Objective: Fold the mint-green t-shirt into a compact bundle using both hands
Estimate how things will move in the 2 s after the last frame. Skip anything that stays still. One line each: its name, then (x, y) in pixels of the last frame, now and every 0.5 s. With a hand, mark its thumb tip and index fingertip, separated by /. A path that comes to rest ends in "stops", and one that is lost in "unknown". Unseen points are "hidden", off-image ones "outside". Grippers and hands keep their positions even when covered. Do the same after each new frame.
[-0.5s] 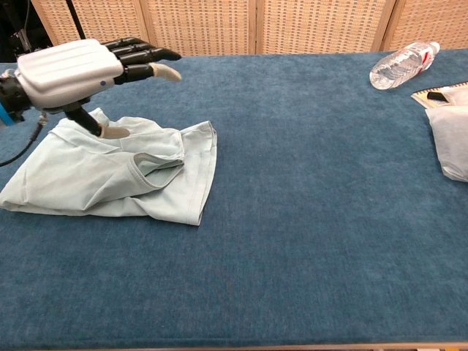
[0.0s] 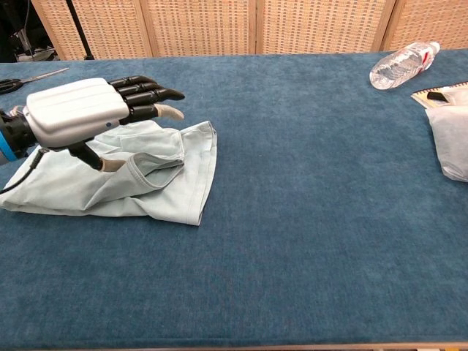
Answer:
white and black robot hand: (125, 164)/(183, 117) (151, 182)/(221, 143) (156, 180)/(224, 145) (140, 183)/(207, 134) (96, 144)/(152, 70)

